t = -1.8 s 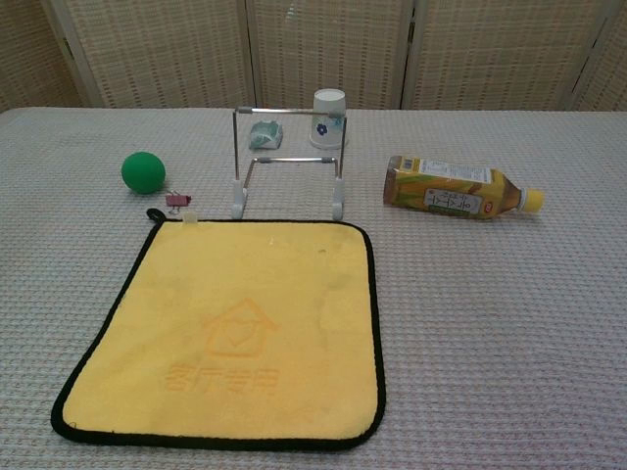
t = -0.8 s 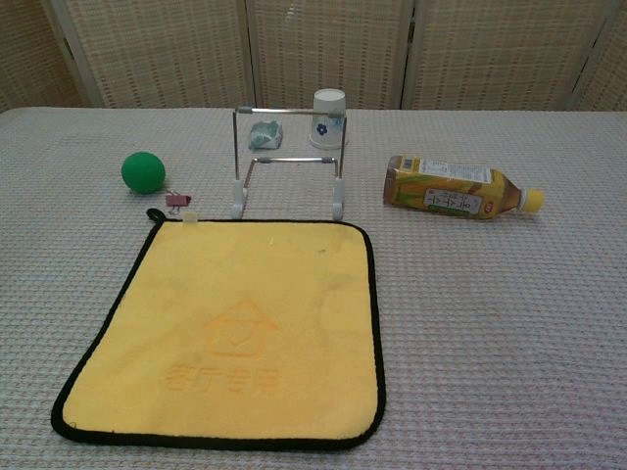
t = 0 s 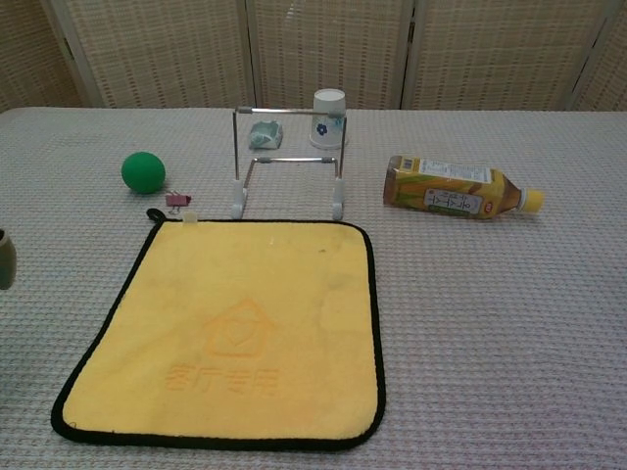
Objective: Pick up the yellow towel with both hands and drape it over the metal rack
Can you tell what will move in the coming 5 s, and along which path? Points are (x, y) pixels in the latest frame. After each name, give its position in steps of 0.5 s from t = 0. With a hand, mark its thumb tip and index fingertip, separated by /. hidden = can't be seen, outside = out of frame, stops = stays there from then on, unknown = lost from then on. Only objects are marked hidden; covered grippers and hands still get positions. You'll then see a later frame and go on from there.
yellow towel with dark backing: (235, 336) (235, 336) (235, 336) (236, 335) (238, 335) (238, 334) (239, 334) (239, 334) (239, 333) (239, 332) (237, 316)
left robot hand: (0, 348)/(5, 287) (12, 415)/(55, 362) (41, 430)/(82, 378) (68, 433)/(105, 382) (89, 417)/(113, 377) (98, 407)/(103, 385) (101, 401)/(101, 386) (99, 398)/(99, 384) (96, 398)/(96, 382) (94, 395)/(94, 380) (90, 365)/(88, 349)
right robot hand: outside (625, 250)/(619, 164) outside outside outside outside (601, 276)/(540, 190) (516, 334)/(464, 271) (416, 406)/(372, 364) (379, 431)/(349, 399) (361, 400)/(351, 377)

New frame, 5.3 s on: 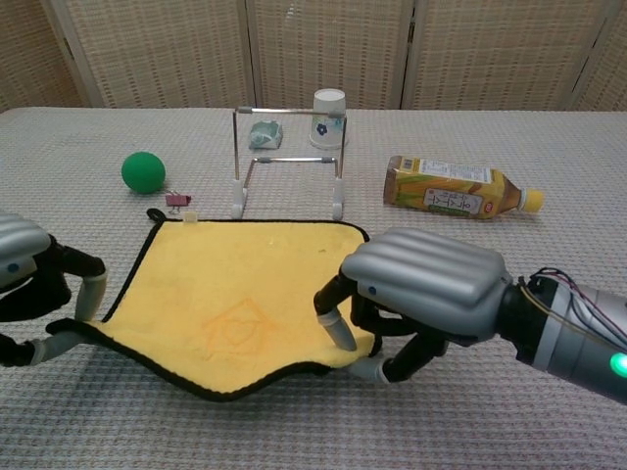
yellow towel with dark backing: (235, 301) (238, 186) (286, 108) (298, 90) (285, 102) (268, 106) (267, 113) (272, 133) (279, 162) stops
left robot hand: (85, 336)/(82, 319) (94, 112)/(85, 93) outside outside (172, 0)/(166, 0) (167, 0)/(162, 0) (174, 4)/(173, 0) (177, 23)/(181, 0) (180, 47)/(184, 0) (122, 73)/(126, 4) (17, 118)/(20, 17)
right robot hand: (347, 367)/(351, 349) (359, 149)/(372, 132) (417, 0)/(429, 0) (422, 0)/(431, 0) (389, 26)/(399, 10) (364, 36)/(373, 22) (363, 46)/(364, 30) (377, 53)/(372, 23) (395, 52)/(387, 0) (448, 62)/(423, 6) (553, 100)/(509, 25)

